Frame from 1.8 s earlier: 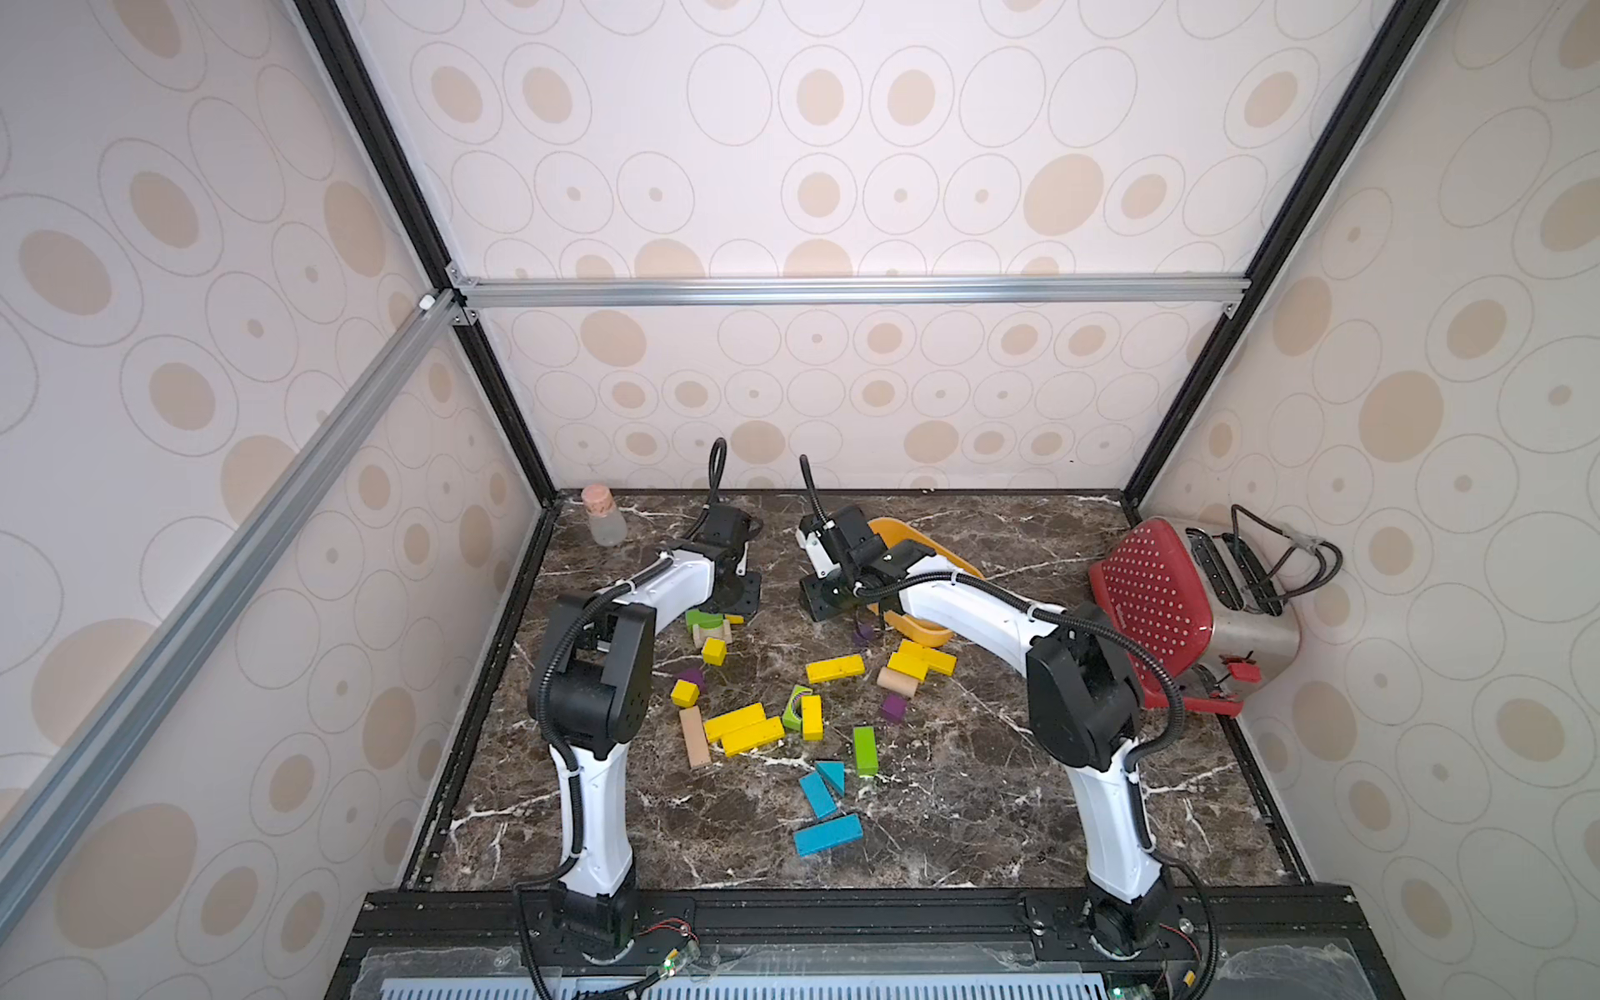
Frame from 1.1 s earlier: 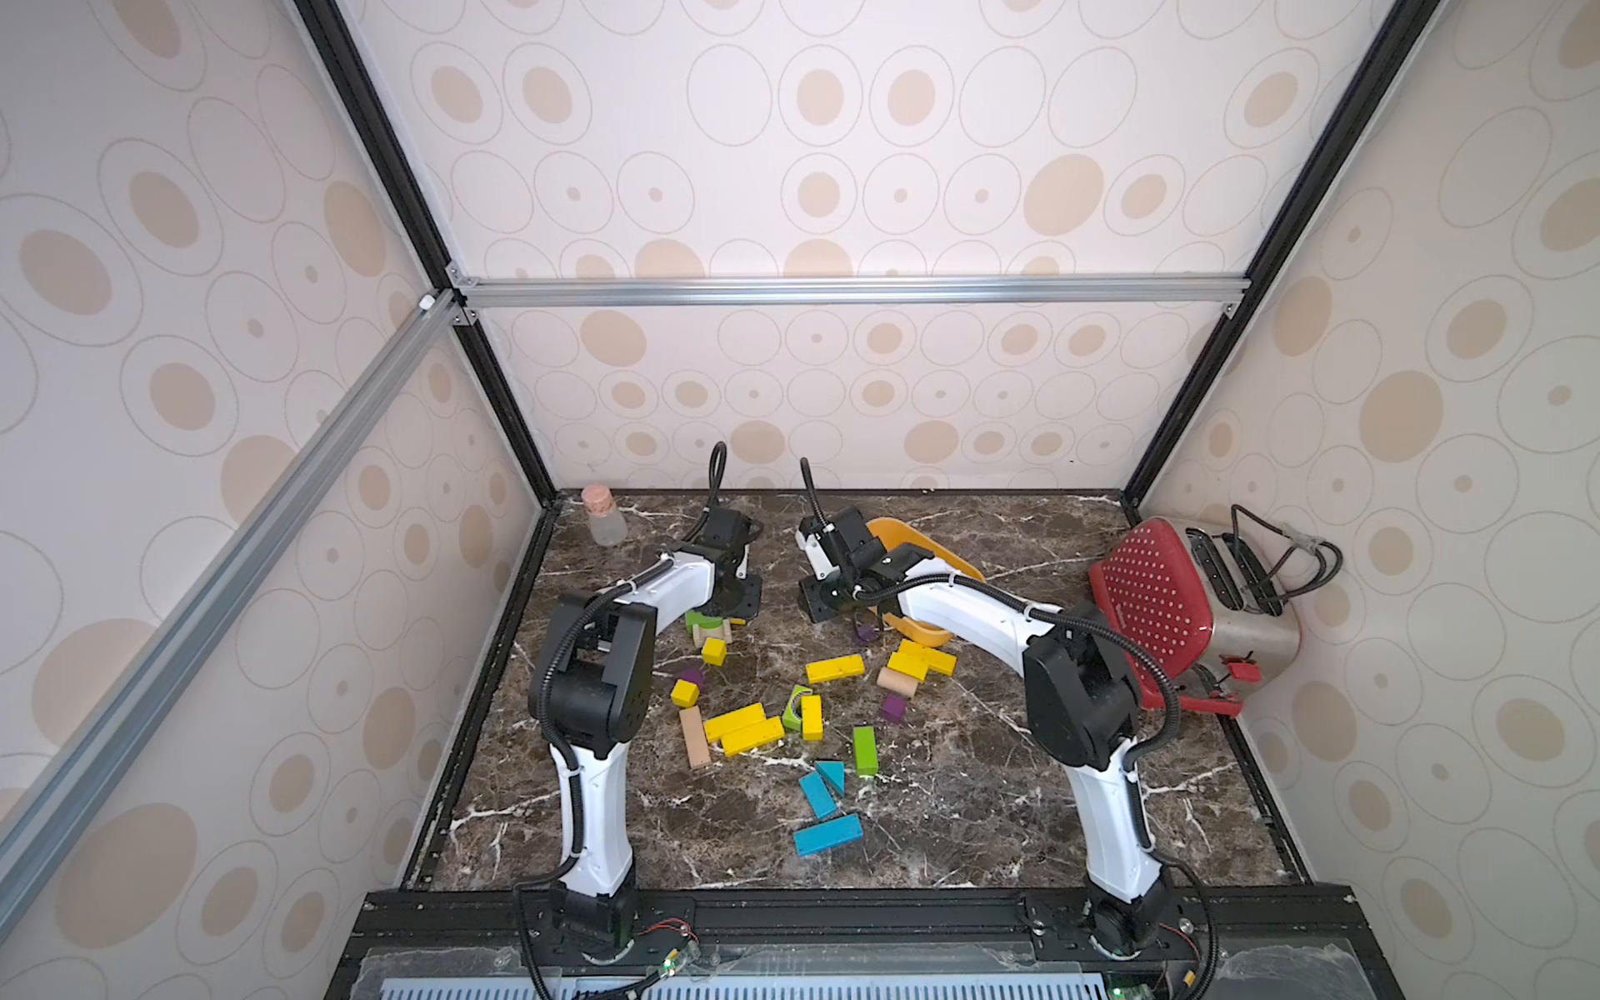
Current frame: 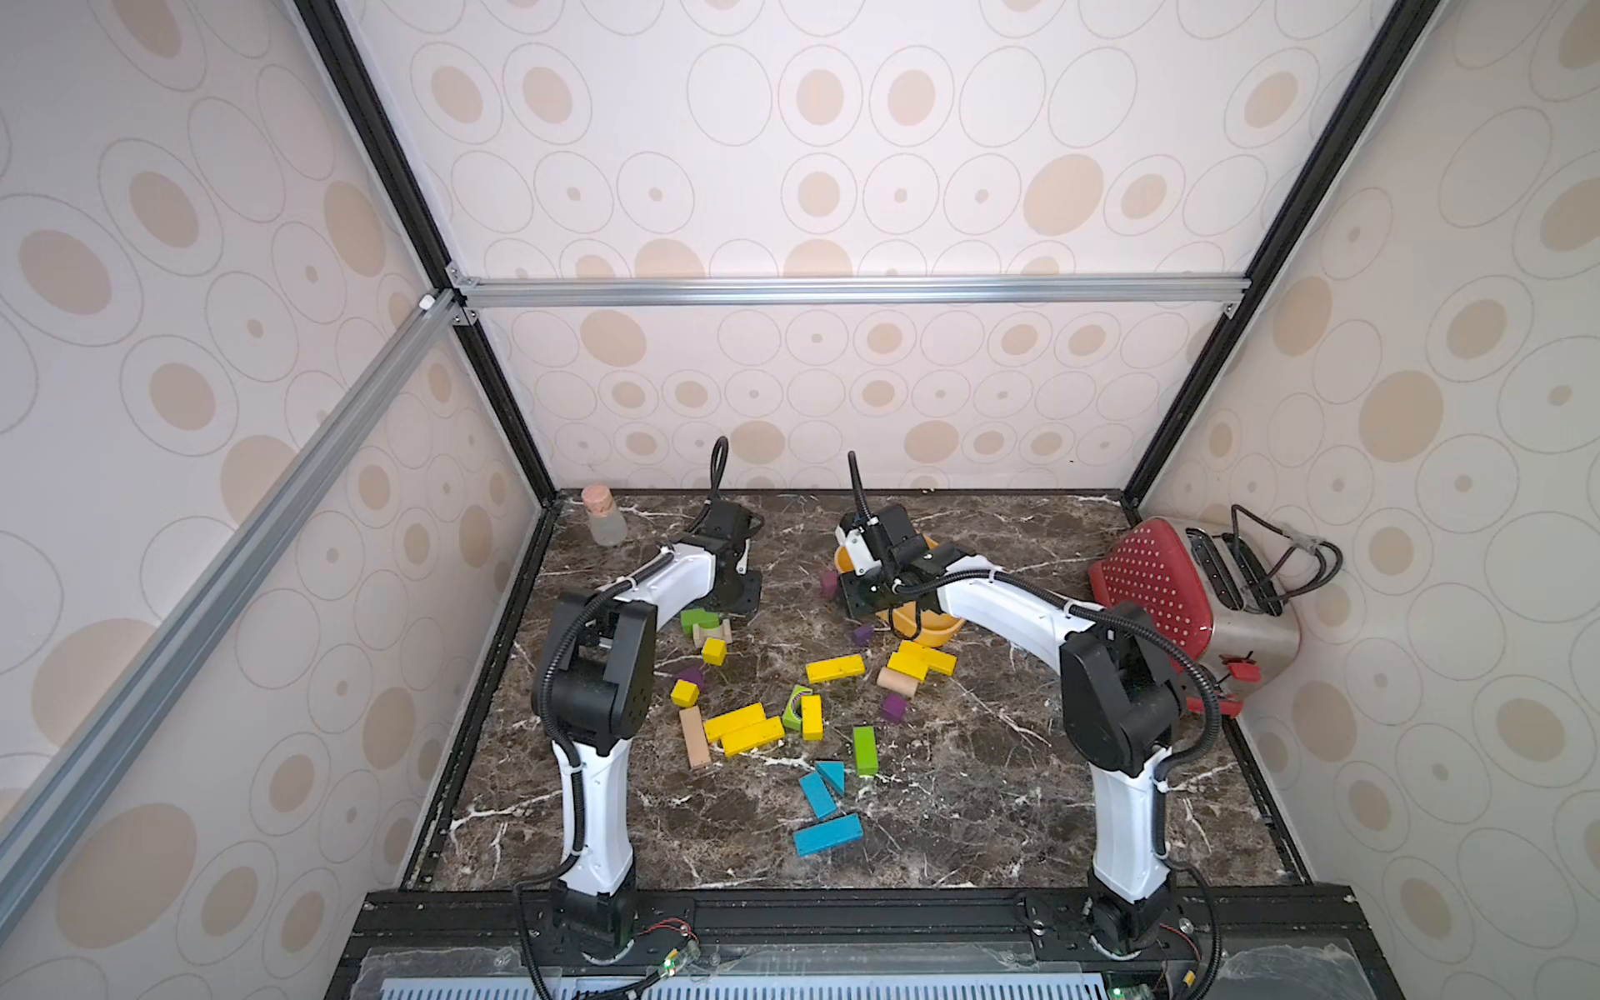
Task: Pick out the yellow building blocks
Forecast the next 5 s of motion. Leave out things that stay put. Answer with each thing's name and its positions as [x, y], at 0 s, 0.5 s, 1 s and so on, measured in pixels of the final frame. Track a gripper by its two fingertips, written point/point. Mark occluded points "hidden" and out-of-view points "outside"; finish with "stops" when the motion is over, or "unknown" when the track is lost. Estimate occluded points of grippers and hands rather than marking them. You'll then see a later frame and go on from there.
left gripper: [730, 612]/[748, 612] [775, 561]/[793, 562] [820, 538]/[838, 541] [865, 559]/[882, 564] [870, 562]/[887, 567] [863, 558]/[892, 565] [827, 571]/[856, 577] [766, 592]/[793, 597] [712, 625]/[740, 630] [668, 665]/[663, 690] [664, 679]/[661, 708]
right gripper: [848, 618]/[865, 612] [888, 608]/[906, 605] [915, 604]/[933, 601] [922, 607]/[940, 605] [927, 610]/[945, 607] [928, 605]/[947, 603] [883, 623]/[906, 619] [834, 641]/[859, 636] [770, 642]/[795, 635] [728, 655]/[752, 647] [708, 693]/[733, 683]

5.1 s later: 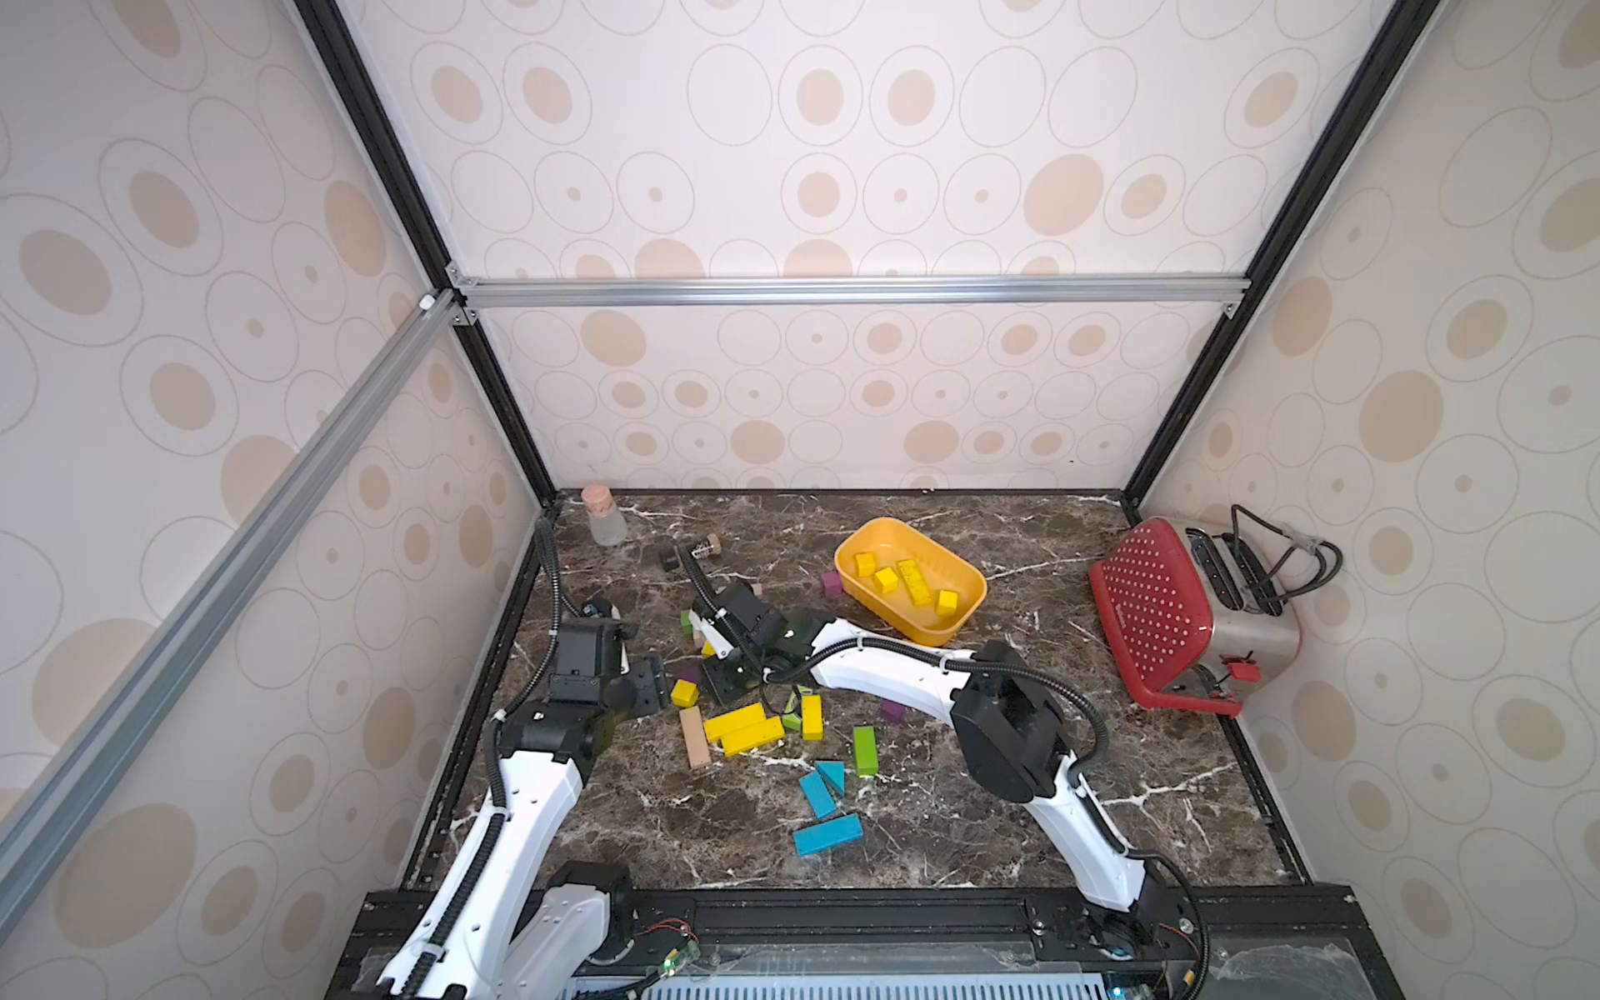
left gripper: [663, 682]/[660, 712] [670, 685]/[668, 715] [665, 682]/[665, 712] [669, 682]/[669, 712] [670, 682]/[670, 712] [668, 678]/[668, 708] [657, 677]/[657, 707] [652, 675]/[652, 705] [656, 671]/[656, 701] [673, 653]/[678, 677] [730, 617]/[755, 620]
right gripper: [703, 702]/[728, 692] [695, 712]/[720, 700] [683, 702]/[708, 690] [698, 685]/[721, 675] [704, 689]/[727, 679] [681, 697]/[704, 687] [674, 702]/[694, 692] [683, 702]/[700, 692] [704, 697]/[722, 687] [788, 655]/[806, 648] [885, 606]/[904, 603]

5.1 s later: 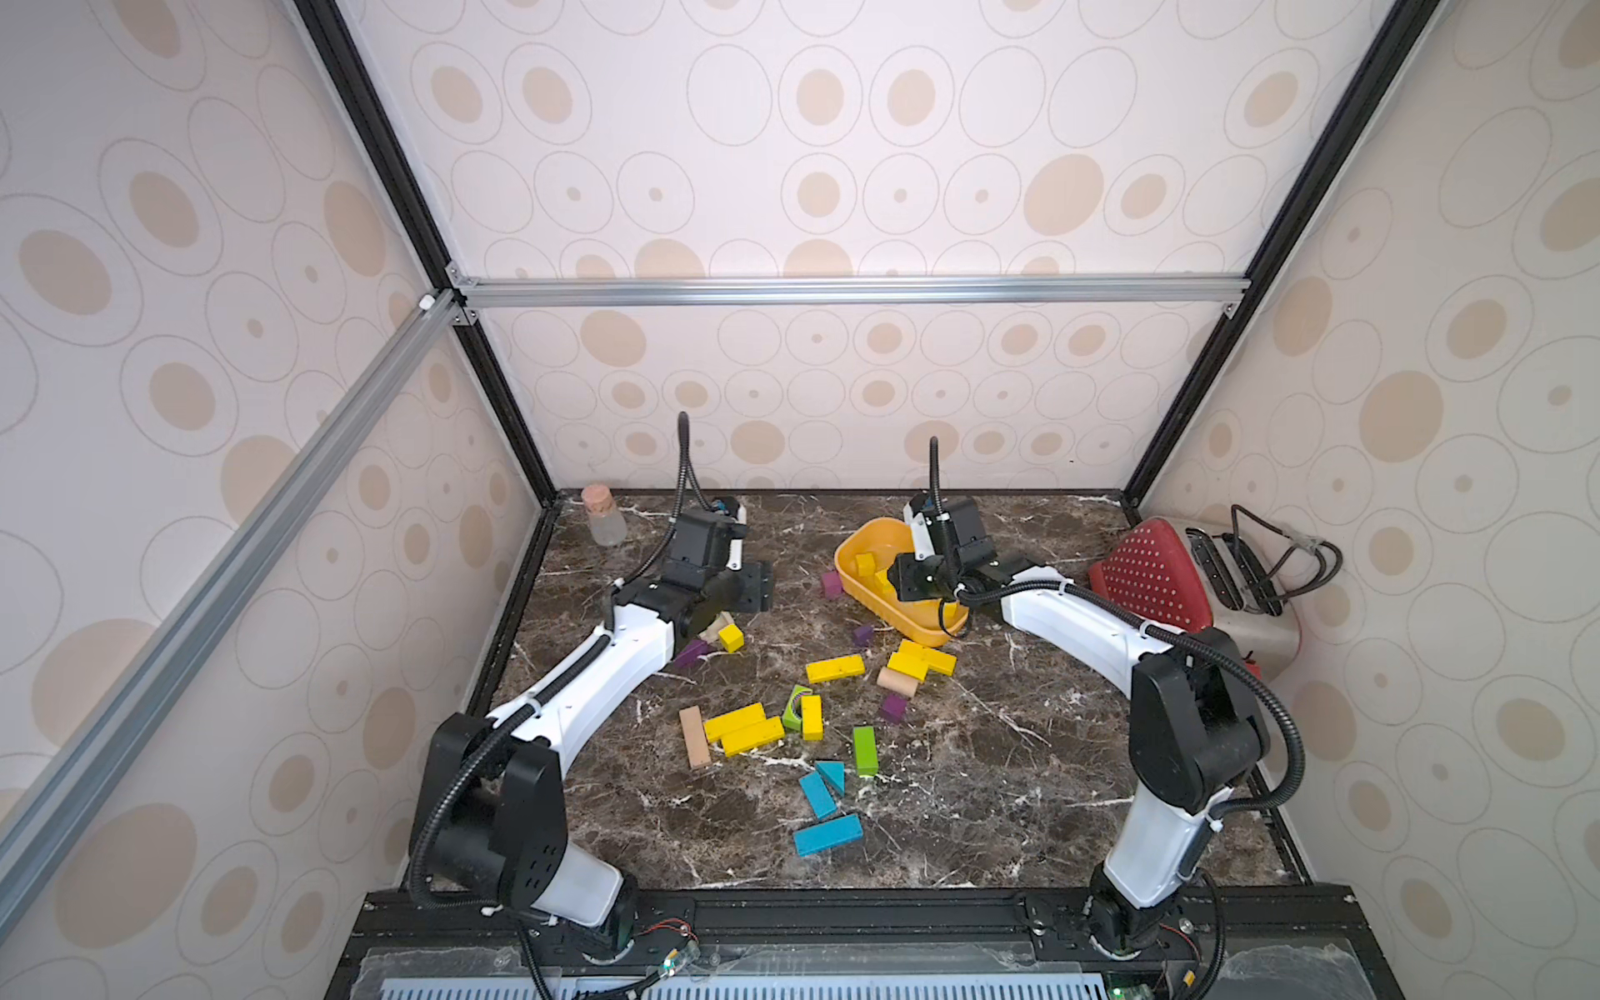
yellow cube: [730, 637] [730, 637] hidden hidden [730, 637] [730, 637] hidden hidden hidden hidden [715, 677]
left gripper: [737, 612]/[765, 612] [792, 620]/[820, 627] [810, 627]/[837, 637] [805, 625]/[832, 634] [774, 625]/[802, 633] [720, 640]/[748, 647] stops
right gripper: [897, 600]/[917, 597] [928, 595]/[948, 595] [927, 590]/[949, 590] [913, 589]/[942, 588] [864, 590]/[891, 587] [808, 627]/[835, 623] [802, 640]/[830, 634] [797, 652]/[825, 645] [785, 636]/[812, 628] [790, 635]/[818, 627] [800, 637]/[828, 630]

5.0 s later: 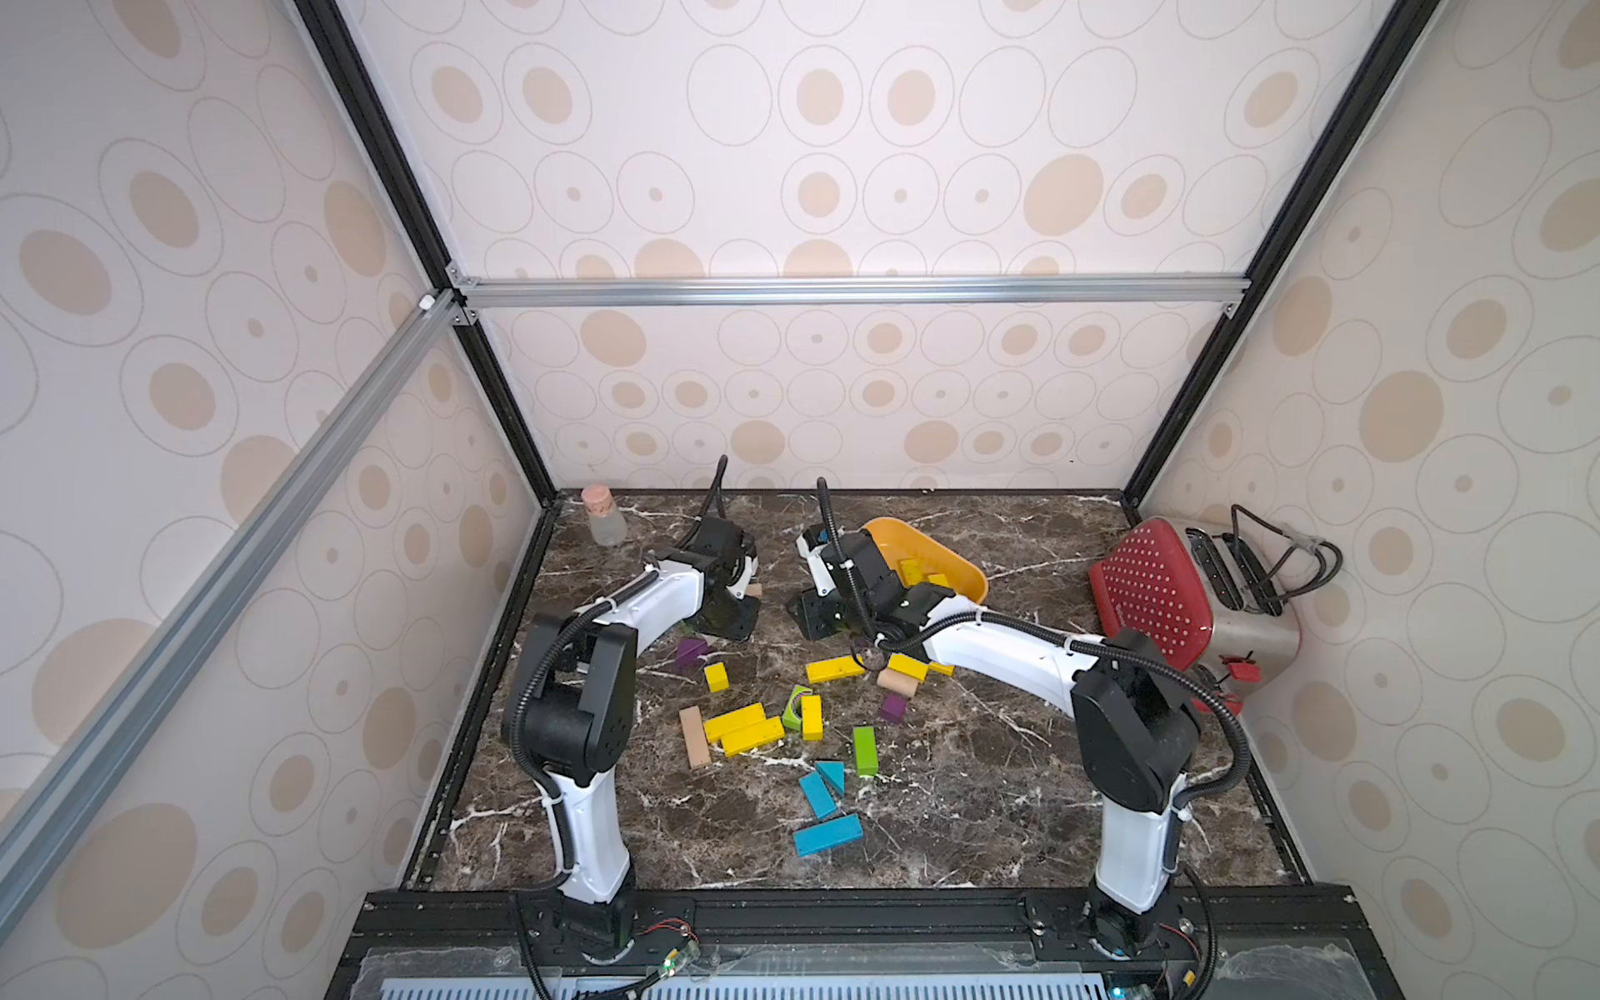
left gripper: [717, 637]/[745, 642] [703, 665]/[732, 670] [700, 678]/[730, 683] [701, 681]/[730, 685] [704, 682]/[729, 684] [710, 677]/[730, 679] [715, 659]/[735, 662] [740, 625]/[760, 628] [790, 587]/[810, 592] [839, 583]/[859, 588] [888, 587]/[908, 592]
right gripper: [800, 637]/[828, 630] [798, 646]/[825, 638] [792, 659]/[819, 652] [794, 666]/[821, 659] [799, 669]/[826, 662] [808, 670]/[835, 663] [816, 673]/[844, 665] [835, 660]/[862, 653] [879, 635]/[906, 630] [908, 637]/[935, 633] [932, 645]/[960, 642]

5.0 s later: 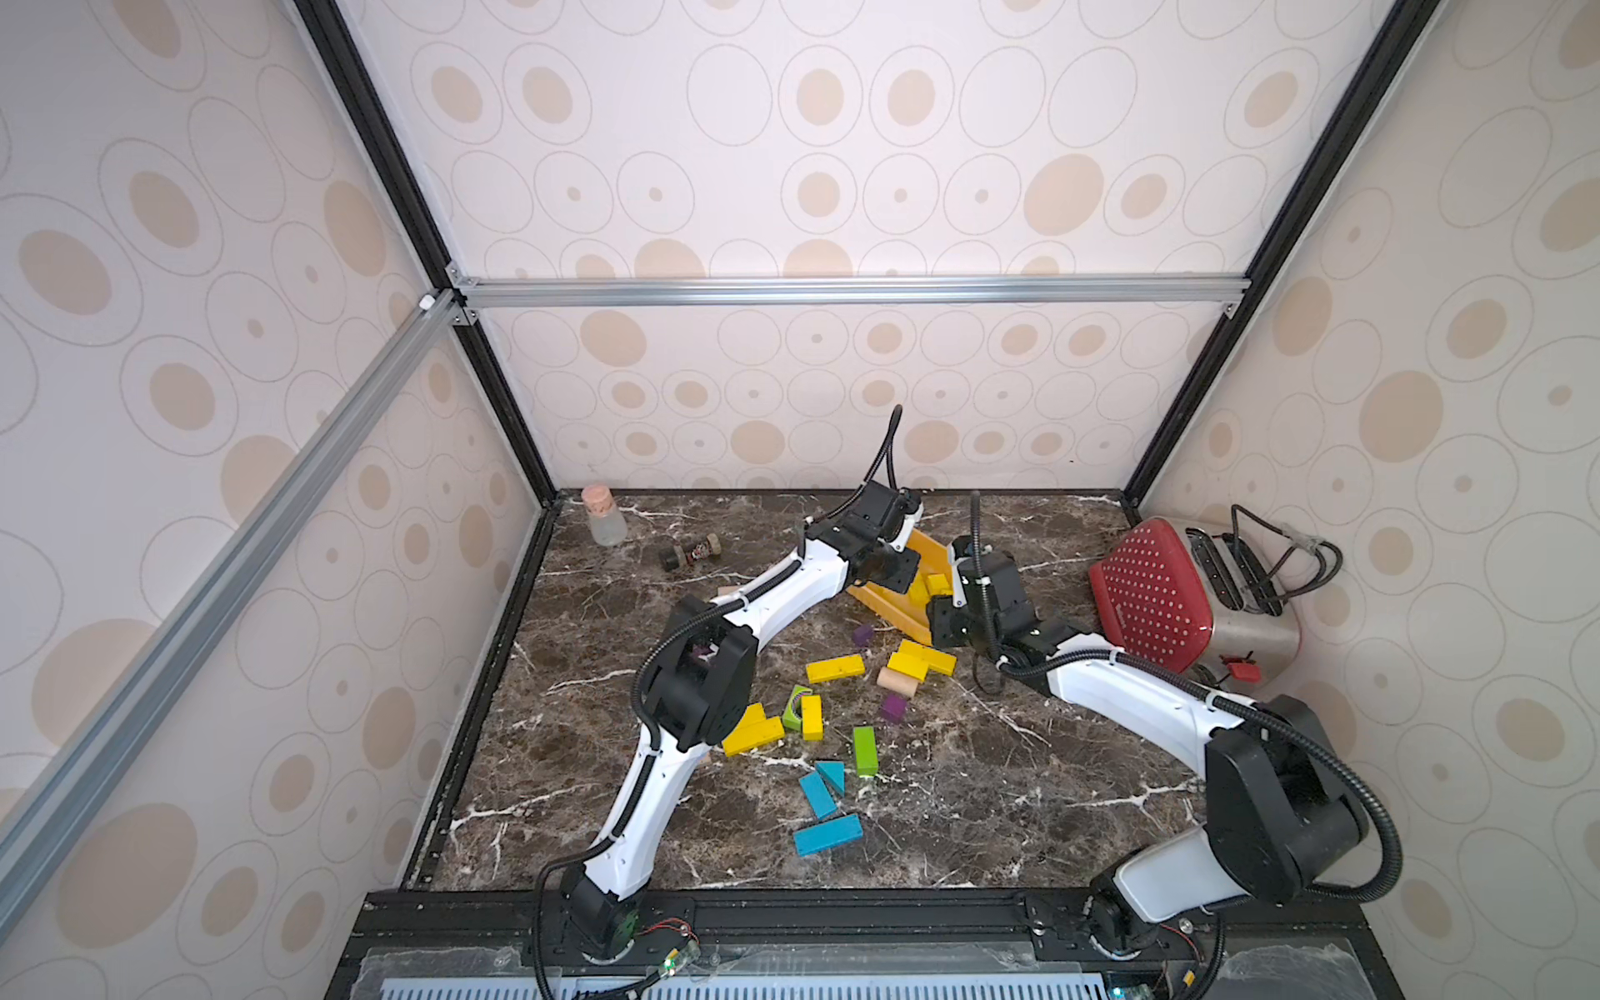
left gripper: [888, 587]/[908, 592] [900, 602]/[920, 610] [912, 610]/[930, 618] [911, 606]/[935, 616] [907, 602]/[934, 612] [855, 616]/[883, 625] [780, 646]/[807, 654] [745, 696]/[775, 702] [728, 737]/[758, 740] stops
right gripper: [932, 645]/[960, 642] [950, 650]/[977, 647] [955, 652]/[983, 650] [955, 652]/[983, 650] [953, 655]/[981, 652] [921, 675]/[948, 671] [872, 700]/[900, 693] [835, 729]/[862, 722] [813, 737]/[841, 730] stops

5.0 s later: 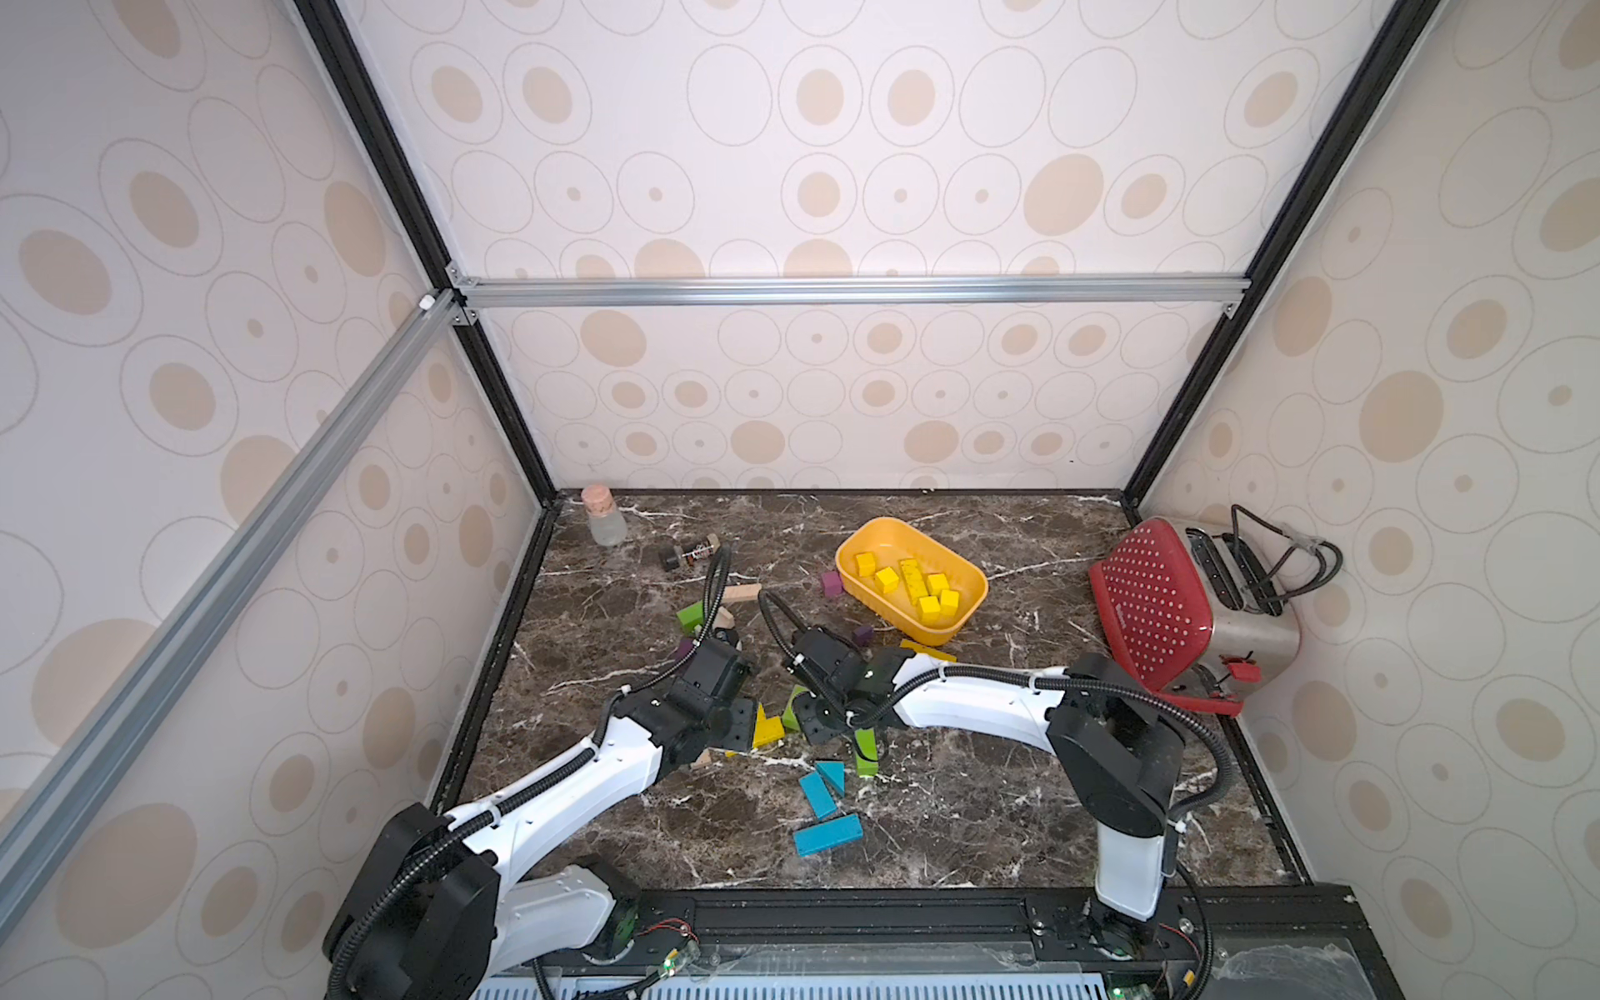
left gripper: [723, 745]/[750, 748] [723, 743]/[748, 745] [723, 730]/[750, 732] [728, 699]/[755, 705] [738, 686]/[765, 694] [756, 671]/[783, 678] [778, 651]/[805, 659] [802, 640]/[829, 648] [806, 630]/[834, 639] [794, 622]/[822, 631] [777, 615]/[804, 623]
right gripper: [803, 740]/[830, 732] [803, 742]/[823, 734] [808, 737]/[828, 730] [819, 727]/[839, 719] [831, 707]/[851, 700] [857, 686]/[877, 679] [889, 666]/[909, 661] [905, 641]/[925, 637] [906, 613]/[927, 610] [898, 592]/[919, 590] [887, 591]/[913, 590]

